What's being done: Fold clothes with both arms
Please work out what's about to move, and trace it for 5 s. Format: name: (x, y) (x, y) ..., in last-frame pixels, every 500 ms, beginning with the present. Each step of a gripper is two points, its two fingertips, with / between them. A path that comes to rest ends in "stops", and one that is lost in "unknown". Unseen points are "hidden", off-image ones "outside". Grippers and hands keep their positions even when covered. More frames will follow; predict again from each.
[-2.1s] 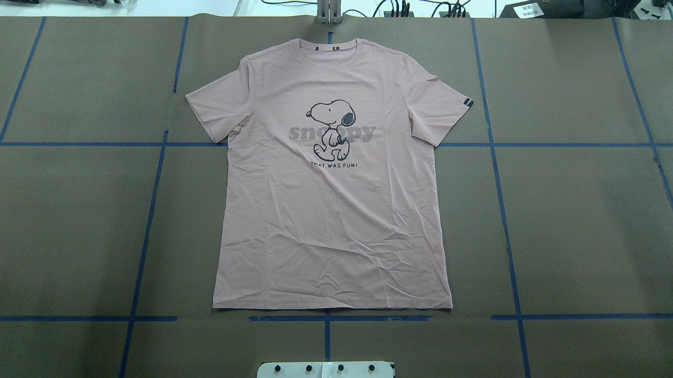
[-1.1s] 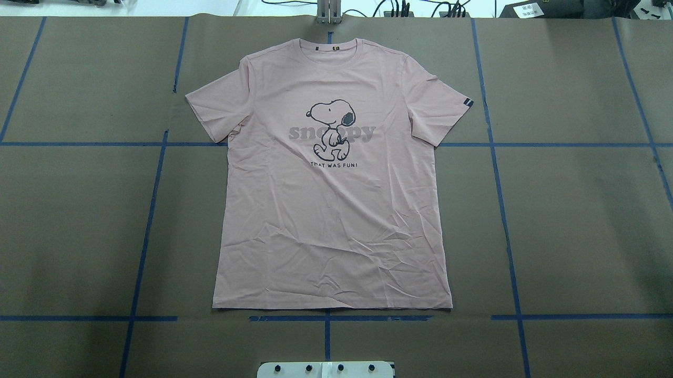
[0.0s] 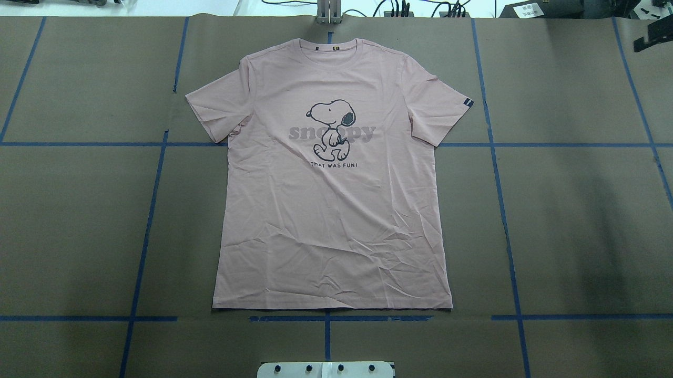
robot's left gripper: outside (17, 67)/(42, 79) (39, 73)/(63, 83) (40, 71)/(65, 82) (38, 73)/(64, 84) (38, 73)/(64, 85) (38, 73)/(64, 85) (37, 73)/(65, 85) (36, 71)/(66, 84) (35, 71)/(67, 85) (63, 80)/(94, 92)
robot's right gripper: (633, 49)/(671, 52) (522, 65)/(551, 70) (478, 77)/(499, 81) (465, 91)/(482, 93) (462, 99)/(478, 100) (461, 98)/(476, 99) (462, 99)/(474, 100) (457, 92)/(458, 92) (409, 84)/(411, 84) (377, 94)/(384, 95) (392, 70)/(425, 71)

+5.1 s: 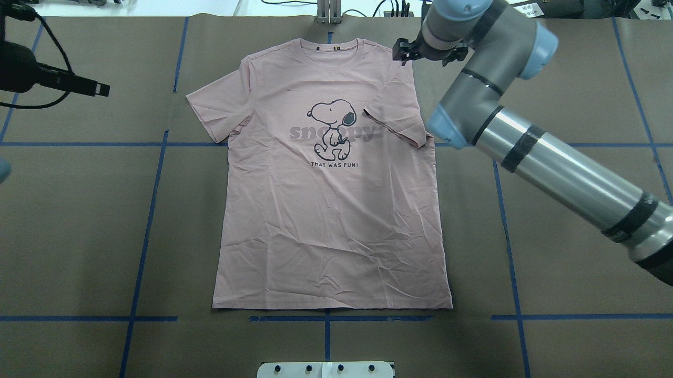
robot's left gripper: (79, 81)/(111, 92) (148, 87)/(175, 90) (176, 89)/(196, 90) (180, 92)/(196, 92) (183, 95)/(197, 95) (190, 98)/(197, 99) (201, 93)/(202, 93) (233, 79)/(234, 79) (258, 89)/(265, 89) (243, 90)/(280, 94) (232, 139)/(271, 144)
robot's right gripper: (407, 62)/(443, 62) (511, 39)/(548, 33) (539, 41)/(575, 35) (541, 42)/(576, 35) (541, 43)/(577, 36) (542, 43)/(578, 37) (543, 44)/(578, 37) (544, 45)/(579, 39) (544, 45)/(579, 39) (523, 53)/(560, 50) (484, 135)/(524, 138)

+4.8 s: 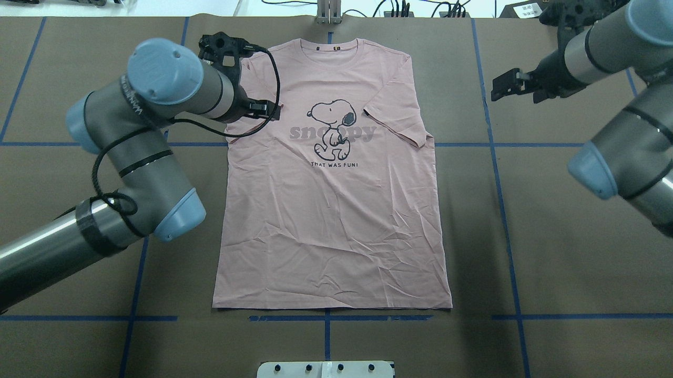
robot's left gripper: (234, 112)/(272, 117) (238, 206)/(278, 206) (210, 274)/(249, 271) (209, 298)/(232, 295) (211, 302)/(229, 299) (221, 301)/(222, 300) (223, 300)/(223, 300) (225, 292)/(226, 292) (226, 287)/(226, 287) stops
robot's right gripper: (493, 98)/(532, 100) (468, 209)/(510, 216) (445, 258)/(486, 268) (444, 261)/(485, 270) (445, 261)/(486, 270) (445, 261)/(486, 271) (448, 263)/(485, 275) (446, 276)/(471, 288) (437, 284)/(460, 297) (434, 297)/(457, 309) (444, 303)/(445, 303)

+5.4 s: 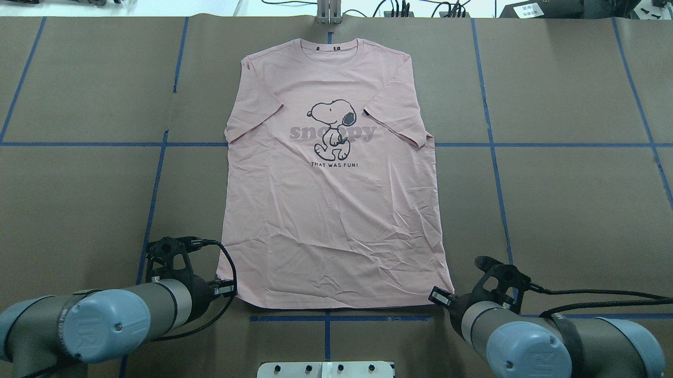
pink Snoopy T-shirt: (331, 178) (332, 205) (332, 226) (333, 182) (332, 174) stops
robot's left gripper: (225, 283)/(226, 283) (198, 305)/(199, 305) (187, 276)/(188, 276) (205, 164)/(205, 164) (220, 113)/(221, 114) (230, 107)/(231, 107) (228, 115)/(229, 115) (213, 119)/(232, 122) (190, 148)/(224, 153) (208, 203)/(222, 203) (214, 218)/(229, 218)
robot's right gripper: (448, 298)/(449, 298) (475, 307)/(476, 308) (485, 292)/(486, 293) (466, 196)/(467, 197) (440, 136)/(441, 136) (425, 110)/(426, 110) (428, 111)/(429, 111) (423, 109)/(442, 112) (430, 106)/(466, 109) (435, 105)/(470, 108) (436, 105)/(472, 108)

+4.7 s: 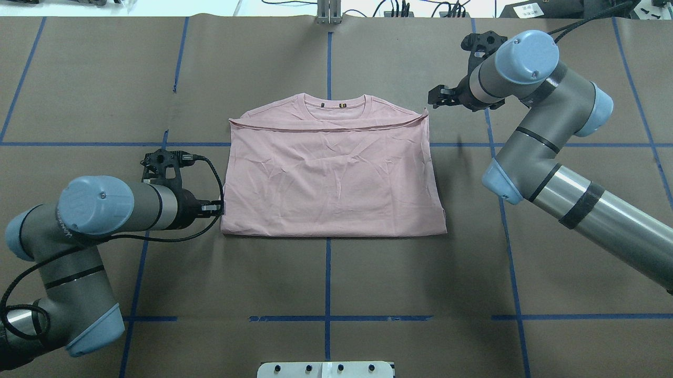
pink Snoopy T-shirt: (332, 170) (332, 170) (332, 170) (332, 170) (330, 169) (309, 162) (287, 146) (268, 129) (261, 125) stops
robot's left gripper: (211, 212)/(226, 212) (216, 220)/(230, 220) (219, 226)/(233, 226) (225, 232)/(232, 232) (224, 226)/(224, 226) (187, 165)/(187, 165) (185, 88)/(185, 88) (173, 57)/(174, 57) (163, 54)/(177, 58) (151, 50)/(186, 62) (151, 50)/(186, 62)
robot's right gripper: (436, 105)/(471, 108) (437, 105)/(473, 108) (439, 105)/(475, 108) (440, 106)/(476, 109) (440, 106)/(476, 109) (440, 106)/(476, 109) (440, 105)/(476, 109) (433, 104)/(469, 108) (384, 96)/(418, 105) (341, 106)/(362, 114) (334, 122)/(356, 127)

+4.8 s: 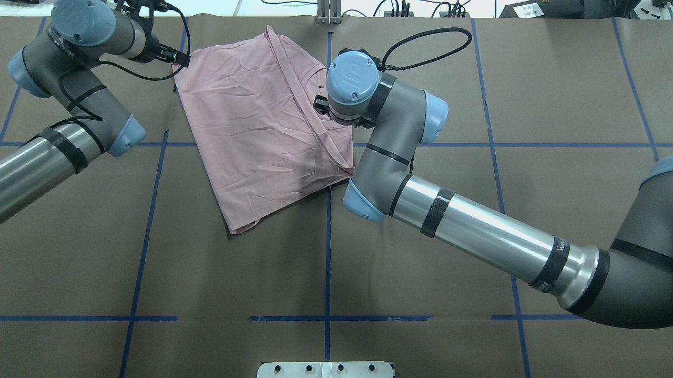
pink Snoopy T-shirt: (261, 125) (261, 125) (262, 125) (266, 126) (281, 139) (302, 157) (312, 167) (312, 167) (312, 167) (315, 169) (320, 173)
robot's left gripper: (151, 50)/(185, 62) (152, 50)/(186, 62) (151, 50)/(185, 62) (153, 50)/(187, 62) (155, 50)/(189, 63) (158, 51)/(192, 63) (165, 57)/(199, 69) stops
robot's right gripper: (334, 117)/(356, 124) (338, 130)/(357, 133) (341, 136)/(351, 138) (348, 137)/(350, 138) (367, 157)/(368, 157) (379, 202)/(380, 202) (371, 216)/(394, 218) (354, 234)/(392, 234) (361, 245)/(377, 243) (369, 240)/(369, 239) (388, 246)/(388, 246)

